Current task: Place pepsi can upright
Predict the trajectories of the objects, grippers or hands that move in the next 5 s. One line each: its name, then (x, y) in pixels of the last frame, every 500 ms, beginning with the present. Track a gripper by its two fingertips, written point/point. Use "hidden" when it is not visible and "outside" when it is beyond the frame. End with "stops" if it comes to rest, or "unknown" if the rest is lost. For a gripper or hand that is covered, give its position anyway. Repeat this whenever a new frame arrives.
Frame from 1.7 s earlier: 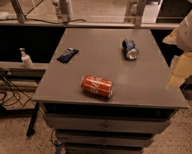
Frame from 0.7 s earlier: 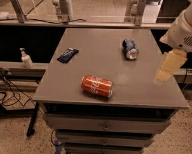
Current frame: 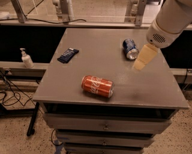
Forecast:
robot gripper: (135, 70)/(148, 40) (133, 69)/(149, 40) (130, 65)/(151, 42) (126, 61)/(154, 45) (122, 57)/(157, 48) (122, 50)/(156, 48) (118, 43)/(149, 45) (112, 39)/(143, 42) (108, 42)/(138, 43) (114, 48)/(134, 46) (117, 49)/(133, 46)

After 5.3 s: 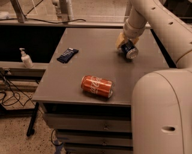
blue Pepsi can: (129, 49) (133, 42) (135, 42) (135, 42) (134, 41) (137, 43) (144, 47) (143, 48) (143, 51) (143, 54) (144, 57)
robot gripper: (117, 48)/(134, 45) (122, 40)/(132, 37) (123, 39)/(131, 35) (122, 38)/(129, 34) (122, 36)/(129, 32) (125, 38)/(131, 34) (133, 42)/(139, 37) (134, 44)/(140, 37) (133, 48)/(140, 40) (134, 51)/(142, 43) (135, 54)/(143, 45)

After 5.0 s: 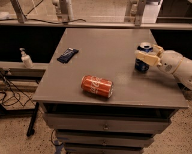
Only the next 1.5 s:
robot gripper: (135, 54)/(143, 45) (137, 55)/(145, 47) (137, 58)/(147, 46) (136, 61)/(149, 46)

